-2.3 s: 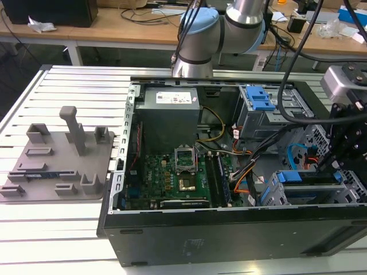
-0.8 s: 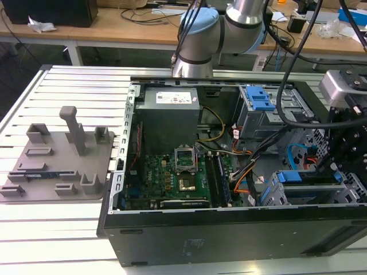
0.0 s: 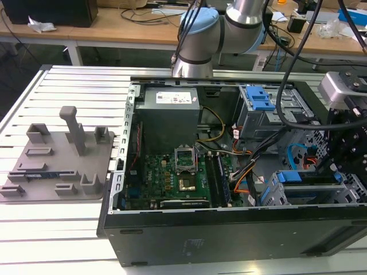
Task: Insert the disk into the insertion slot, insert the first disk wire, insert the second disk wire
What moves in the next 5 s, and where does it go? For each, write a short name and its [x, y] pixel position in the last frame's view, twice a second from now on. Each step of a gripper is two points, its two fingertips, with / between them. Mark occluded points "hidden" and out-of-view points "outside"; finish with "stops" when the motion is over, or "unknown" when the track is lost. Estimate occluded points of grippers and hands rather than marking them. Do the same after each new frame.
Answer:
gripper: [325, 169]/[326, 173] [324, 170]/[325, 174] [323, 168]/[327, 176] [331, 154]/[338, 167] [333, 151]/[339, 165] [333, 151]/[339, 165] [333, 151]/[339, 165] [333, 151]/[339, 165] [332, 150]/[339, 164] [332, 150]/[339, 162] [329, 147]/[337, 158]

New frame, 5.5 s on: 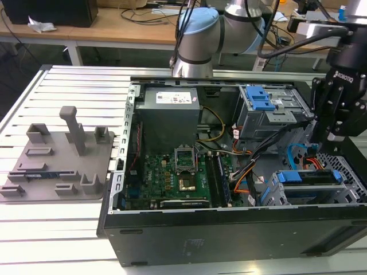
gripper: [318, 143]/[327, 152] [315, 147]/[323, 155] [312, 148]/[320, 157] [312, 148]/[320, 156] [312, 150]/[318, 155] [312, 152]/[315, 155] [312, 153]/[314, 154] [312, 153]/[314, 155] [313, 154]/[315, 156] [313, 156]/[315, 158] [315, 157]/[316, 159]

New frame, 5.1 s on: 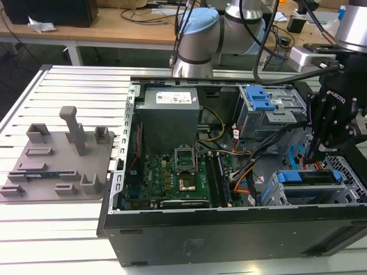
gripper: [315, 157]/[317, 159] [316, 161]/[318, 164] [316, 163]/[318, 166] [317, 165]/[319, 168] [317, 165]/[318, 168] [316, 165]/[317, 167] [316, 165]/[317, 168] [316, 167]/[318, 169] stops

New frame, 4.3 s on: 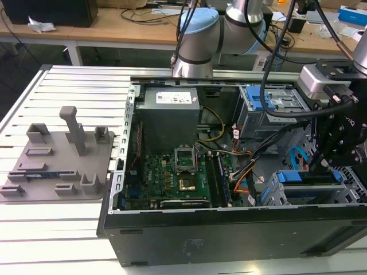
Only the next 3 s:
gripper: [316, 167]/[318, 170] [317, 168]/[318, 170] [317, 169]/[318, 172] [315, 171]/[317, 174] [318, 164]/[322, 171] [327, 155]/[330, 158] [329, 155]/[329, 156]

